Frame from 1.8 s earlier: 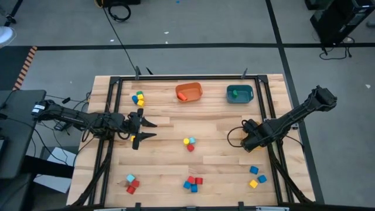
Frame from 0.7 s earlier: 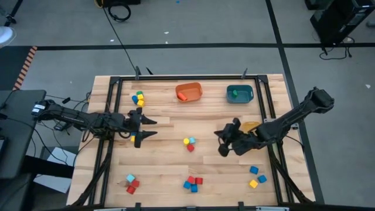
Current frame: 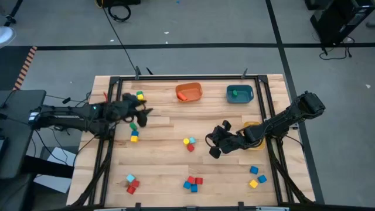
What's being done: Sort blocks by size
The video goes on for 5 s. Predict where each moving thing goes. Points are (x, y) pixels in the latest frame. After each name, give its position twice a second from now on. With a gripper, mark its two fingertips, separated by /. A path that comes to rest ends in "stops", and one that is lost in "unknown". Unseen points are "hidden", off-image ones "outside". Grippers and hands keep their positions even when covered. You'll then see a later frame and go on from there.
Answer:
robot's left gripper: (147, 101)/(153, 108) (129, 95)/(138, 98) (131, 95)/(139, 97) (131, 96)/(140, 98) (132, 97)/(139, 98) (131, 99)/(138, 100) (133, 98)/(139, 100) (134, 99)/(139, 100) (135, 95)/(140, 97) (155, 88)/(159, 90) (178, 86)/(181, 89)

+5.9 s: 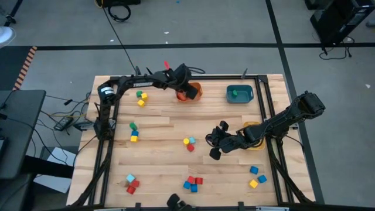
robot's left gripper: (188, 87)/(194, 91) (186, 89)/(191, 94) (175, 94)/(180, 99) (168, 111)/(171, 118) (165, 122)/(167, 130) (163, 124)/(165, 132) (163, 125)/(165, 133) (163, 128)/(164, 137) (162, 135)/(162, 144) stops
robot's right gripper: (206, 138)/(206, 138) (206, 138)/(206, 138) (206, 138)/(206, 138) (204, 139)/(204, 138) (200, 140)/(202, 137) (198, 144)/(200, 138) (203, 159)/(204, 153) (197, 175)/(197, 168) (199, 186)/(200, 176) (200, 184)/(201, 175) (201, 180)/(202, 175)

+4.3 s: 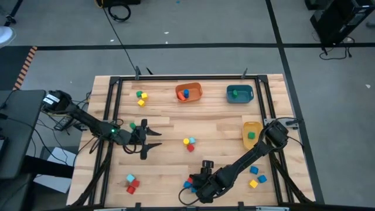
robot's right gripper: (200, 185)/(200, 175) (200, 182)/(201, 176) (208, 164)/(210, 159) (226, 123)/(230, 119) (240, 99)/(245, 98) (238, 95)/(244, 94) (238, 95)/(244, 94) (236, 102)/(236, 102) (232, 125)/(232, 125) (242, 162)/(242, 162) (251, 179)/(254, 177)

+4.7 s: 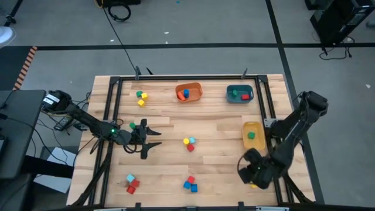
yellow cube: (253, 183) hidden hidden hidden hidden hidden hidden hidden hidden hidden (240, 169)
robot's right gripper: (249, 173)/(250, 172) (250, 181)/(254, 178) (250, 185)/(256, 180) (251, 191)/(255, 185) (250, 190)/(254, 184) (250, 186)/(254, 181) (248, 186)/(254, 178) (250, 189)/(256, 180) (252, 190)/(256, 182) (251, 189)/(254, 185) (233, 177)/(236, 172)

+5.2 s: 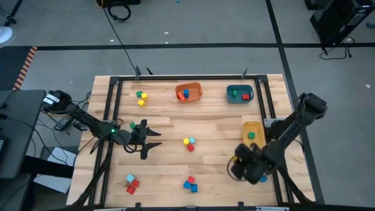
yellow cube: (237, 158) hidden hidden hidden (253, 144) stops
robot's left gripper: (162, 135)/(162, 143) (162, 135)/(162, 143) (162, 134)/(162, 142) (162, 134)/(162, 142) (161, 133)/(162, 141) (162, 129)/(163, 137) (154, 132)/(158, 139) (135, 151)/(140, 156) (120, 167)/(126, 169) (117, 167)/(123, 170) (118, 170)/(126, 174)
robot's right gripper: (234, 160)/(238, 156) (251, 142)/(255, 138) (254, 144)/(259, 141) (253, 143)/(259, 139) (236, 135)/(239, 133) (222, 143)/(222, 142) (222, 145)/(223, 144) stops

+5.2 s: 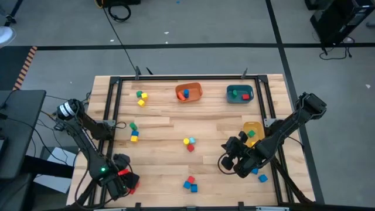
robot's left gripper: (121, 174)/(129, 178) (119, 176)/(127, 180) (118, 180)/(126, 184) (119, 185)/(127, 189) (118, 185)/(125, 190) (118, 185)/(126, 189) (119, 187)/(125, 191) (119, 187)/(123, 190) (114, 177)/(118, 180) (138, 147)/(142, 150) (172, 106)/(175, 110)

